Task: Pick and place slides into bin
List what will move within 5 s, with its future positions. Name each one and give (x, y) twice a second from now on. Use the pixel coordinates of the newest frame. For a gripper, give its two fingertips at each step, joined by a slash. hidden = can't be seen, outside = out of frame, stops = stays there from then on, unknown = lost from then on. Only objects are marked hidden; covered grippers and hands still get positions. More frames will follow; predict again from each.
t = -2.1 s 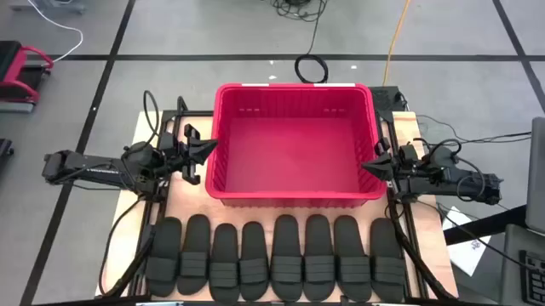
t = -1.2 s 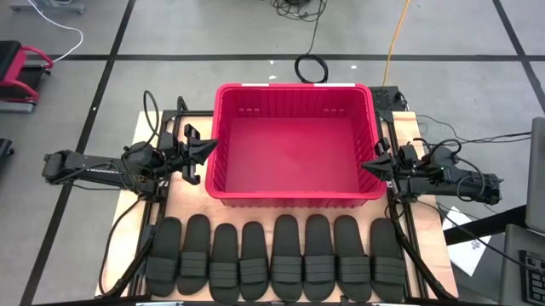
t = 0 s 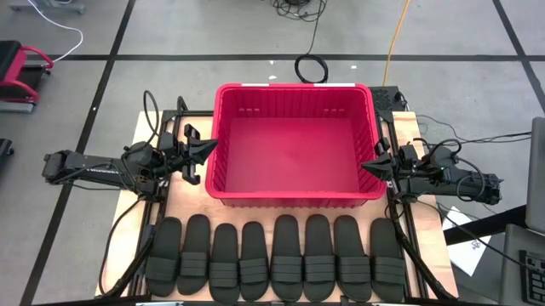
robot's left gripper: (217, 142)/(217, 142) (217, 142)/(217, 142) (217, 141)/(217, 141) (217, 141)/(217, 141) (217, 139)/(217, 139) (228, 149)/(228, 149) stops
robot's right gripper: (363, 165)/(363, 165) (363, 165)/(363, 165) (362, 165)/(362, 165) (368, 159)/(368, 159) (372, 201)/(372, 201) (393, 230)/(393, 230) (395, 245)/(395, 245) (390, 258)/(388, 254) (388, 264)/(383, 255) (391, 269)/(386, 261) (388, 275)/(382, 267)

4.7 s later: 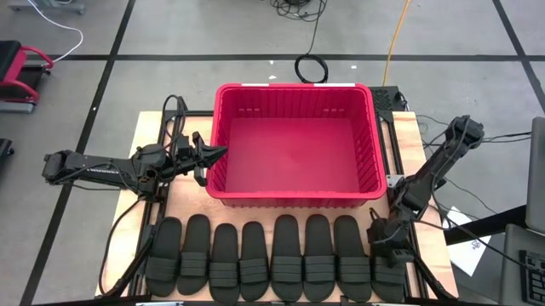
black slide sandal: (387, 260) (387, 260) (387, 260) (382, 256) (376, 252) (366, 233) (341, 156) (340, 142) (339, 129) (341, 140) (344, 151)
robot's right gripper: (390, 269)/(386, 261) (387, 276)/(381, 269) (387, 278)/(387, 278) (392, 277)/(392, 277) (384, 276)/(384, 276) (375, 256)/(374, 255) (338, 173)/(338, 173) (350, 151)/(350, 151) (337, 150)/(337, 150) (339, 162)/(339, 162) (343, 165)/(343, 165)

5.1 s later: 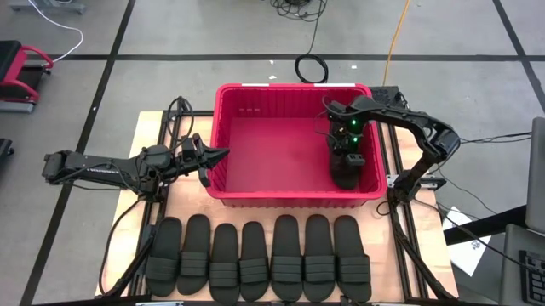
robot's right gripper: (342, 167)/(342, 167) (340, 169)/(340, 169) (338, 167)/(337, 164) (340, 167)/(339, 160) (340, 165)/(339, 157) (345, 165)/(345, 157) (336, 152)/(337, 144) (319, 154)/(319, 154) (328, 164)/(328, 164) (337, 162)/(337, 162) (333, 156)/(333, 156)

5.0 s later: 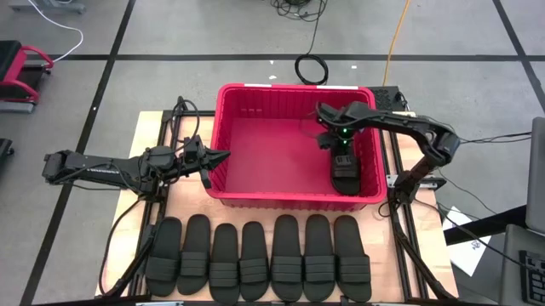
robot's right gripper: (333, 156)/(333, 156) (325, 131)/(325, 131) (344, 136)/(344, 136) (343, 187)/(343, 187) (369, 210)/(369, 210) (381, 238)/(381, 238) (362, 250)/(357, 240) (357, 257)/(352, 248) (365, 262)/(361, 254) (360, 269)/(356, 256) (360, 277)/(357, 268)

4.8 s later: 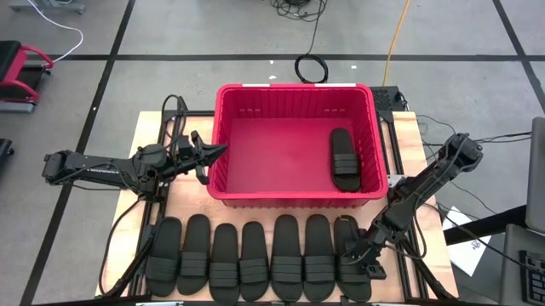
black slide sandal: (352, 258) (350, 249) (348, 240) (341, 211) (331, 168) (321, 126) (316, 131) (313, 136) (315, 144) (318, 156) (318, 159)
robot's right gripper: (360, 276)/(356, 265) (362, 280)/(362, 280) (370, 284)/(370, 283) (361, 209)/(361, 209) (352, 146)/(352, 145) (327, 146)/(327, 145) (320, 150)/(320, 150) (319, 154)/(319, 153) (322, 162)/(322, 161) (320, 170)/(320, 170) (324, 170)/(324, 170)

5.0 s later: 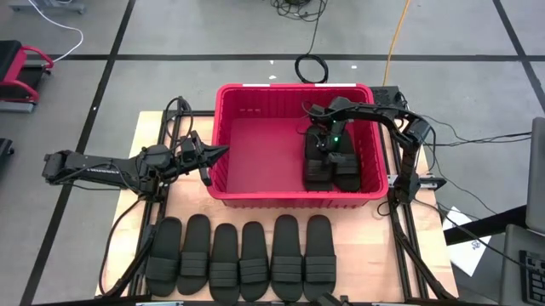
robot's right gripper: (324, 170)/(324, 170) (323, 169)/(322, 168) (326, 171)/(323, 165) (316, 158)/(314, 150) (298, 161)/(298, 159) (301, 171)/(301, 171) (310, 174)/(310, 174) (301, 161)/(301, 161) (306, 130)/(306, 130) (329, 125)/(329, 125) (327, 132)/(327, 132)

